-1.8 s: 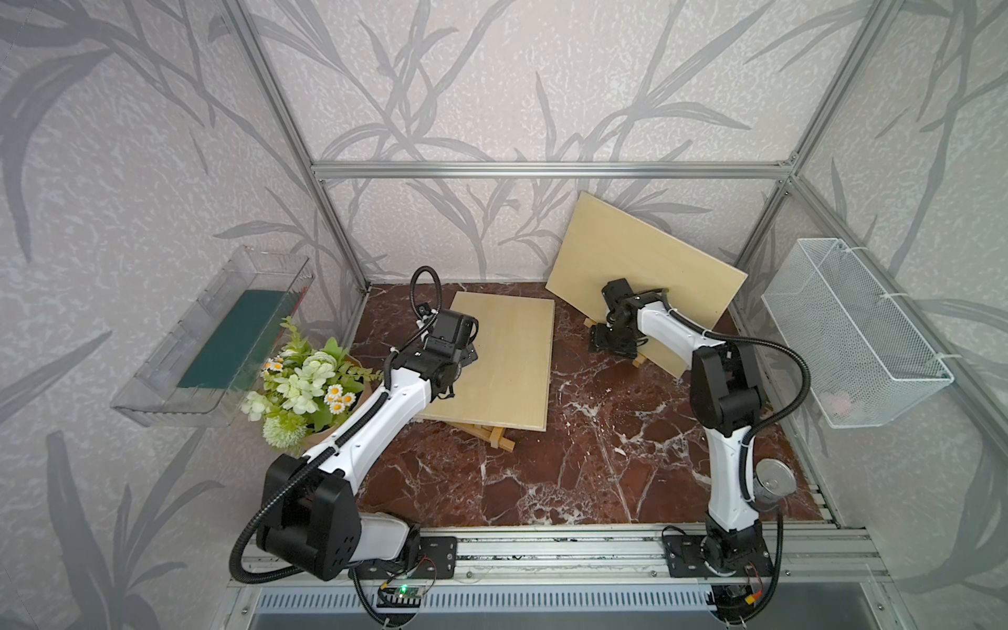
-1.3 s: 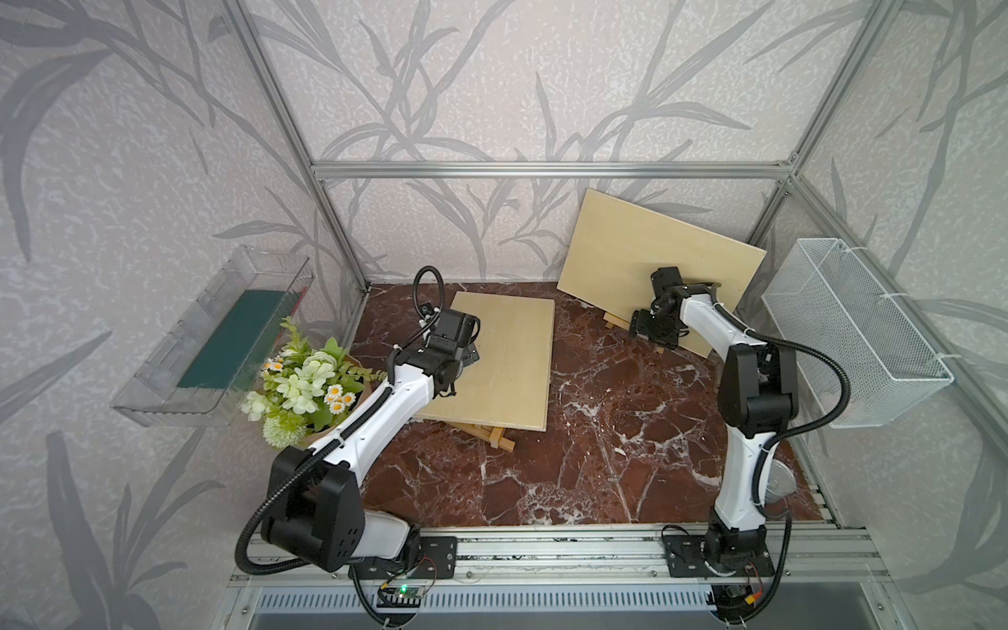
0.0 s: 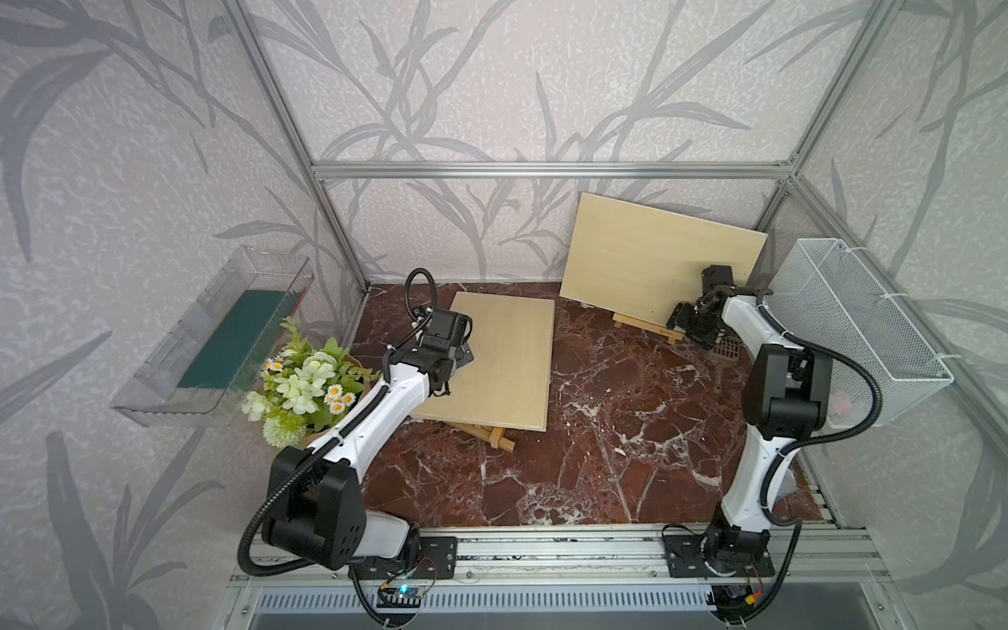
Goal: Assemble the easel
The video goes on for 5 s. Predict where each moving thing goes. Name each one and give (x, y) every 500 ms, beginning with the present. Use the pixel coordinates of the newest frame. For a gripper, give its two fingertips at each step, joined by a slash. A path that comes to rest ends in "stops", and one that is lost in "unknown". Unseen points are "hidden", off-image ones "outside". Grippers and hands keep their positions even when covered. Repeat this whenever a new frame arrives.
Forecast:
light wooden board: (493, 356) (493, 356) (493, 356) (493, 356) (492, 356) (488, 352) (479, 351) (466, 355) (458, 358) (459, 359) (466, 356)
robot's left gripper: (418, 364)/(453, 348) (411, 377)/(444, 361) (416, 384)/(447, 369) (417, 384)/(446, 369) (418, 384)/(447, 368) (427, 382)/(454, 366) (422, 382)/(453, 365) (405, 392)/(437, 369) (388, 389)/(420, 365) (378, 379)/(410, 357) (389, 371)/(420, 352)
robot's right gripper: (667, 328)/(690, 342) (580, 366)/(605, 366) (537, 398)/(558, 394) (531, 394)/(551, 391) (527, 392)/(546, 391) (527, 374)/(547, 380) (521, 367)/(539, 374) (510, 372)/(527, 377) (505, 376)/(520, 379) (510, 384)/(525, 384) (525, 381)/(541, 382)

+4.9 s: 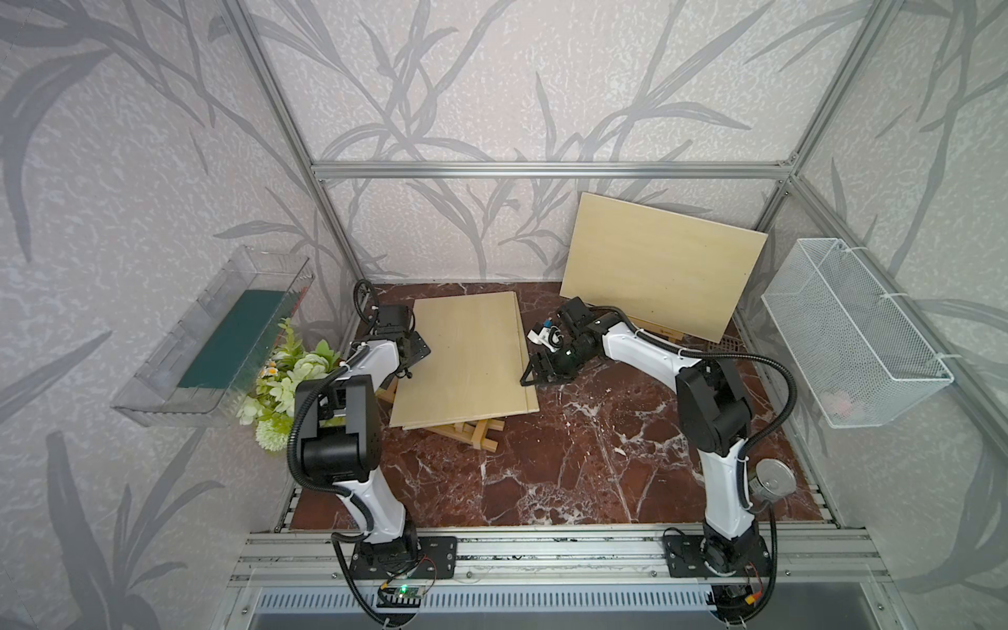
light wooden board: (463, 356) (487, 354) (510, 353) (513, 353) (513, 353) (513, 353) (513, 353) (513, 351) (513, 343) (513, 335) (513, 329)
light wooden board: (471, 354) (492, 354) (514, 353) (517, 353) (517, 353) (517, 353) (517, 353) (517, 353) hidden hidden hidden
small wooden easel: (449, 406) (444, 437) (439, 467) (438, 471) stops
small wooden easel: (457, 395) (460, 412) (464, 429) (465, 432) (465, 432) (465, 432) (465, 432) (465, 429) (466, 414) (467, 400) (468, 389)
robot's left gripper: (386, 372)/(418, 352) (439, 375)/(468, 357) (463, 375)/(492, 358) (449, 358)/(482, 343) (402, 406)/(441, 388) (429, 431)/(460, 411) (438, 419)/(467, 399) (445, 415)/(475, 394) (449, 397)/(476, 376) (459, 364)/(487, 347) (421, 362)/(457, 352)
robot's right gripper: (524, 383)/(539, 384) (538, 373)/(555, 374) (549, 370)/(567, 372) (549, 379)/(567, 378) (535, 394)/(553, 388) (536, 392)/(555, 385) (572, 359)/(592, 361) (563, 372)/(582, 376) (540, 373)/(558, 377) (550, 377)/(569, 379) (549, 379)/(569, 381)

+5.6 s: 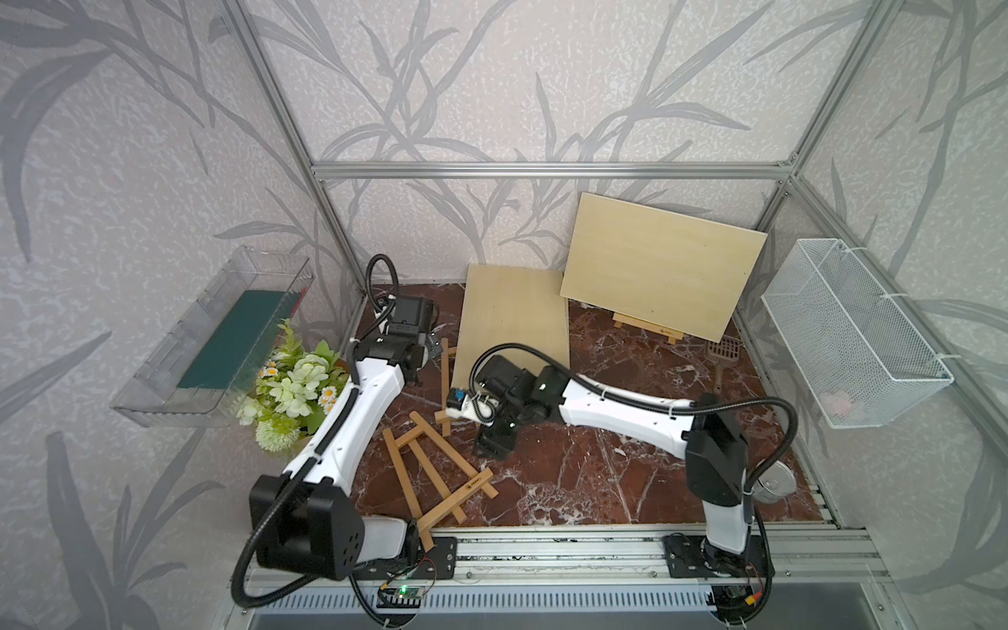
small wooden easel: (436, 476) (436, 476) (442, 489) (472, 457) (572, 364) (611, 349) (630, 358) (649, 367) stops
robot's left gripper: (380, 361)/(421, 343) (358, 364)/(402, 343) (353, 363)/(399, 343) (350, 346)/(396, 324) (417, 319)/(461, 309) (485, 338)/(523, 337) (493, 349)/(530, 351) (490, 349)/(527, 348) (445, 350)/(479, 336) (436, 362)/(469, 346) (433, 373)/(465, 356)
robot's right gripper: (476, 451)/(485, 425) (456, 469)/(463, 449) (454, 468)/(456, 462) (478, 451)/(479, 445) (593, 349)/(597, 347) (679, 335)/(686, 335) (683, 372)/(690, 375) (656, 386)/(674, 393) (636, 377)/(666, 381) (544, 364)/(565, 362) (554, 359)/(573, 361)

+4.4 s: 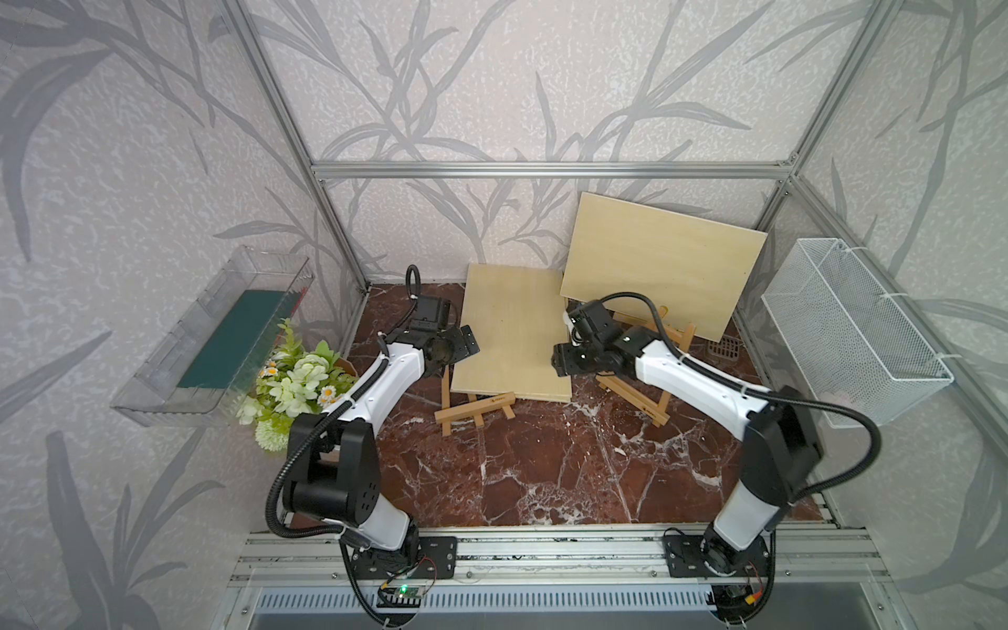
light wooden board: (513, 329) (513, 329) (513, 329) (513, 329) (513, 329) (513, 329) (510, 329) (488, 328) (485, 328) (486, 324) (492, 313)
small wooden easel: (468, 389) (468, 389) (468, 389) (468, 389) (468, 389) (468, 389) (465, 389) (447, 391) stops
robot's left gripper: (437, 360)/(470, 345) (433, 372)/(465, 355) (432, 373)/(464, 355) (426, 373)/(458, 355) (428, 377)/(460, 359) (429, 379)/(460, 361) (426, 384)/(457, 364) (422, 389)/(451, 369) (421, 385)/(444, 369) (425, 378)/(438, 368) (441, 345)/(449, 341)
robot's right gripper: (555, 361)/(578, 359) (553, 361)/(572, 362) (546, 357)/(564, 360) (550, 352)/(569, 355) (551, 356)/(570, 359) (549, 355)/(567, 356) (546, 355)/(563, 356) (520, 356)/(536, 356) stops

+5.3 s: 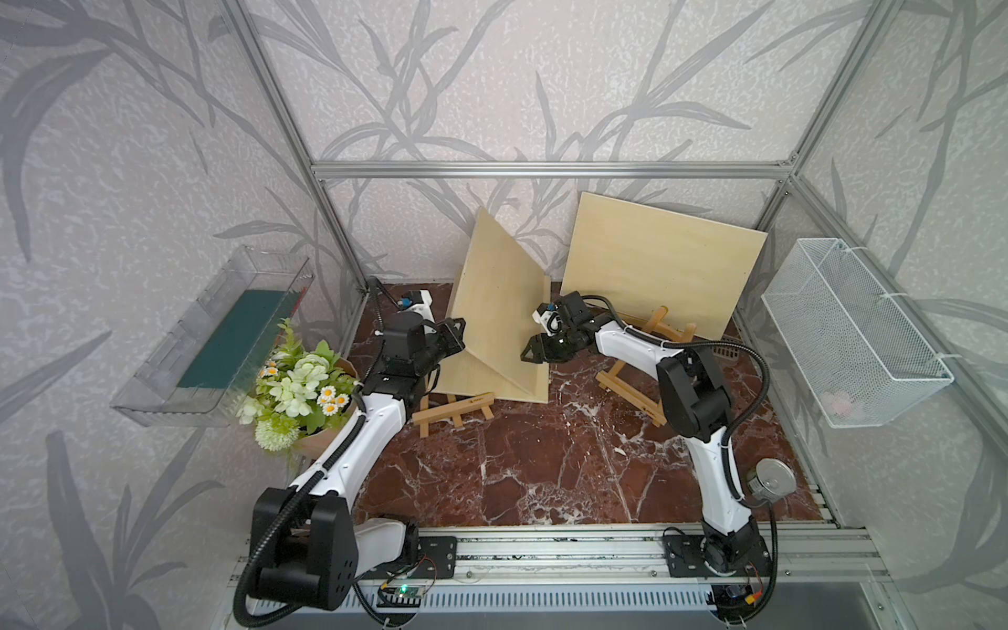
light wooden board: (498, 302) (512, 302) (513, 301) (515, 302) (518, 306) (554, 291) (597, 279) stops
robot's left gripper: (462, 323)/(463, 323) (480, 319)/(482, 318) (486, 301)/(487, 299) (480, 299)/(482, 298) (488, 291)/(507, 272) (527, 285)/(552, 283) (572, 374)/(594, 378) (588, 357)/(608, 361) (597, 369)/(614, 371) (606, 369)/(610, 369) (585, 364)/(587, 364)
robot's right gripper: (521, 359)/(536, 360) (528, 371)/(543, 360) (512, 365)/(529, 337) (507, 348)/(517, 328) (533, 319)/(535, 317) (581, 310)/(584, 307) (619, 285)/(622, 283) (618, 285)/(621, 284) (619, 285)/(622, 284) (624, 288)/(627, 286) (624, 292)/(627, 290)

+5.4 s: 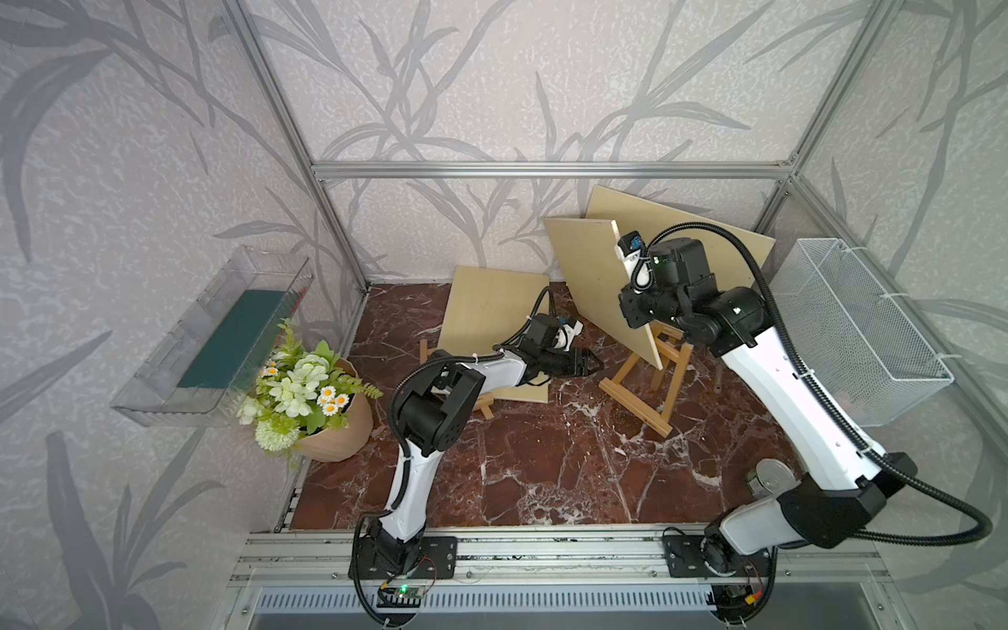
robot's left gripper: (585, 367)/(603, 366) (595, 385)/(610, 383) (603, 381)/(611, 378) (607, 377)/(609, 376) (587, 361)/(590, 360) (568, 378)/(576, 375) (592, 382)/(609, 378) (595, 375)/(606, 370) (601, 383)/(610, 379) stops

